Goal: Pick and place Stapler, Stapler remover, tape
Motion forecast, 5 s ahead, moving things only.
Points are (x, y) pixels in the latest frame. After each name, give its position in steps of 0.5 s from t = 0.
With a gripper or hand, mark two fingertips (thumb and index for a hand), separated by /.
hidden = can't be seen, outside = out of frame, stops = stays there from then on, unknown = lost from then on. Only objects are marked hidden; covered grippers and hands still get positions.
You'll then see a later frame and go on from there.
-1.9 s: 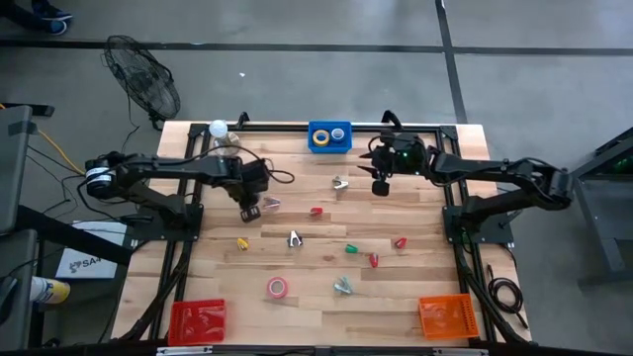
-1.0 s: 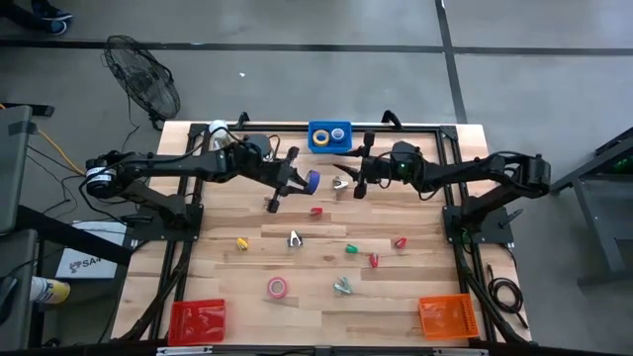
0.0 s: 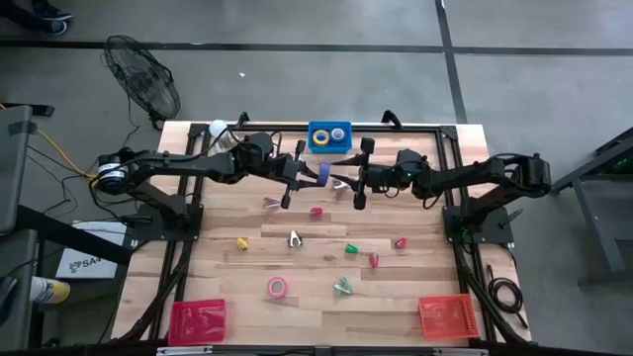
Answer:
purple tape roll: (323, 174) (323, 174) (323, 173) (324, 172) (324, 168) (324, 151) (325, 134) (323, 130) stops
human hand: outside outside outside outside outside outside outside (356, 338)/(353, 324) (346, 322)/(343, 308) (346, 316)/(343, 301) (346, 315)/(343, 301)
robot's left gripper: (325, 181)/(324, 184) (325, 181)/(324, 184) (325, 181)/(324, 184) (325, 180)/(324, 182) (323, 162)/(323, 179) (301, 143)/(306, 162) (293, 151)/(298, 168) (280, 157)/(286, 174) (270, 161)/(276, 176) stops
robot's right gripper: (330, 175)/(331, 165) (324, 173)/(325, 164) (322, 169)/(324, 160) (323, 165)/(323, 163) (324, 163)/(324, 160) (327, 144)/(327, 142) (327, 130)/(327, 128) (323, 126)/(323, 124) stops

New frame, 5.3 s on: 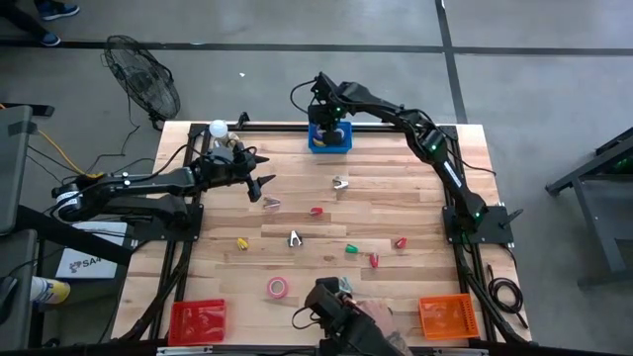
human hand: (346, 315)/(343, 301) (350, 313)/(347, 298) (352, 312)/(350, 297) (360, 314)/(358, 298) outside outside outside outside outside outside outside
robot's left gripper: (269, 160)/(275, 175) (268, 159)/(274, 174) (267, 158)/(274, 172) (266, 157)/(274, 171) (267, 159)/(274, 173) (265, 162)/(273, 176) (265, 163)/(273, 176) (266, 163)/(273, 177) (265, 165)/(273, 179) (266, 168)/(272, 181) (265, 175)/(271, 187)
robot's right gripper: (320, 128)/(320, 125) (325, 130)/(325, 126) (324, 130)/(324, 124) (325, 124)/(325, 118) (333, 120)/(333, 114) (335, 123)/(334, 120) (339, 123)/(339, 123) (310, 117)/(310, 117) (324, 129)/(324, 129) (357, 138)/(357, 138) (367, 150)/(367, 150)

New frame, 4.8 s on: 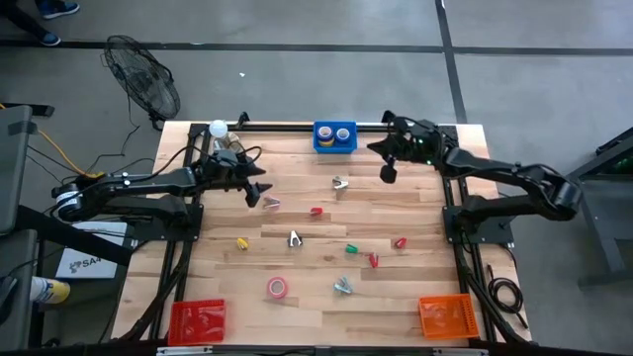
robot's left gripper: (266, 172)/(272, 185) (264, 177)/(270, 189) (266, 183)/(272, 196) (269, 192)/(275, 206) (273, 201)/(279, 215) (274, 204)/(281, 218) (273, 221)/(280, 234) (273, 234)/(281, 248) (269, 251)/(280, 262) (270, 267)/(283, 277) (267, 270)/(281, 282)
robot's right gripper: (366, 147)/(366, 147) (365, 154)/(365, 154) (366, 155)/(366, 155) (368, 160)/(370, 154) (370, 164)/(371, 158) (370, 172)/(371, 165) (371, 178)/(372, 171) (371, 181)/(371, 174) (370, 184)/(371, 177) (369, 191)/(369, 183) (370, 200)/(369, 193)

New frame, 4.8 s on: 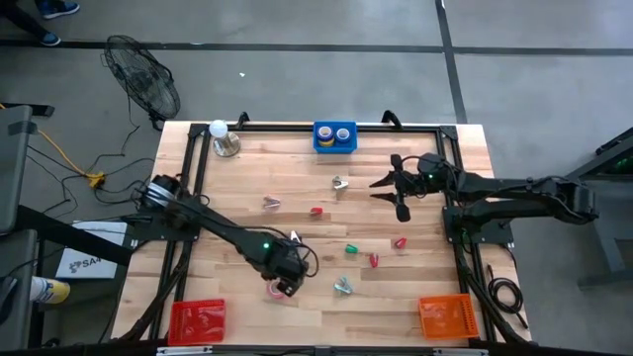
pink tape roll: (277, 288) (277, 288) (277, 288) (278, 288) (281, 287) (297, 249) (321, 203) (335, 186) (344, 179) (348, 180) (350, 182)
robot's left gripper: (271, 272)/(284, 283) (264, 271)/(278, 282) (264, 278)/(274, 286) (265, 282)/(271, 286) (275, 281)/(276, 282) (291, 229)/(292, 231) (315, 192)/(316, 193) (331, 172)/(332, 174) (338, 170)/(339, 172) (344, 170)/(345, 171) (345, 170)/(345, 171)
robot's right gripper: (369, 196)/(368, 188) (370, 205)/(369, 197) (370, 205)/(369, 197) (370, 205)/(369, 197) (370, 205)/(369, 198) (369, 206)/(368, 198) (356, 205)/(354, 198) (351, 194)/(350, 187) (349, 190)/(348, 183) (348, 194)/(347, 186) (348, 194)/(347, 191)

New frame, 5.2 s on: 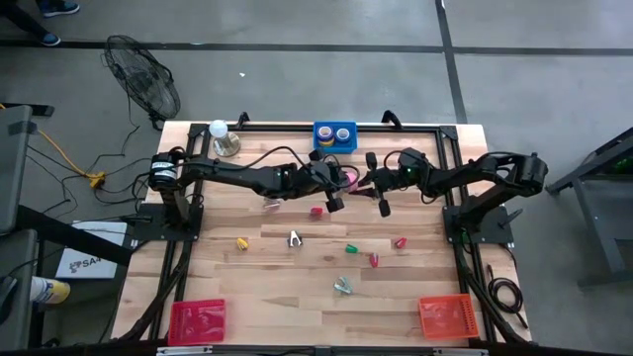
pink tape roll: (350, 182) (348, 170) (345, 142) (342, 134) (342, 133) (339, 133) (337, 133) (336, 133) (334, 133) (327, 140) (323, 142)
robot's left gripper: (345, 170)/(346, 173) (328, 156)/(332, 164) (304, 136)/(309, 145) (293, 134)/(299, 142) (290, 134)/(296, 142) (287, 134)/(293, 143) (286, 135)/(292, 144) (282, 133)/(288, 142) (275, 129)/(282, 138) stops
robot's right gripper: (348, 194)/(348, 192) (348, 180)/(348, 177) (336, 149)/(337, 147) (330, 136)/(331, 135) (332, 134)/(333, 134) (329, 137)/(331, 137) (325, 138)/(330, 137) (325, 137)/(334, 134) (327, 135)/(337, 135) (333, 135)/(343, 136) (325, 135)/(335, 132)

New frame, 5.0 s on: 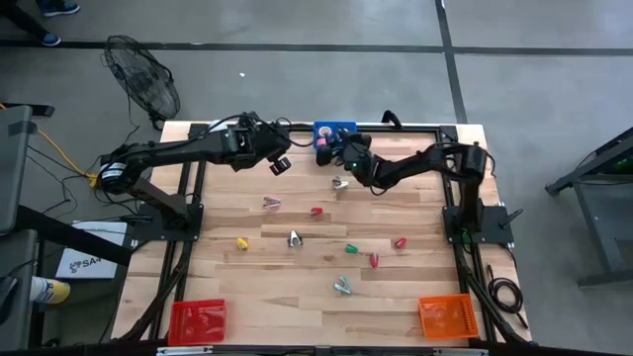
cream and silver staple remover: (340, 183) (340, 183) (340, 183) (340, 183) (338, 183) (336, 184) (335, 186) (335, 186) (338, 188) (371, 208) (411, 260)
robot's left gripper: (272, 131)/(278, 139) (264, 144)/(270, 152) (258, 168)/(262, 177) (257, 177)/(260, 186) stops
robot's right gripper: (325, 135)/(335, 132) (335, 151)/(342, 140) (344, 181)/(345, 168) (346, 191)/(345, 179) (342, 190)/(341, 178) (337, 192)/(335, 181) (337, 191)/(335, 186) (337, 190)/(336, 186) (340, 191)/(339, 187) (374, 211)/(373, 207) (416, 265)/(417, 261)

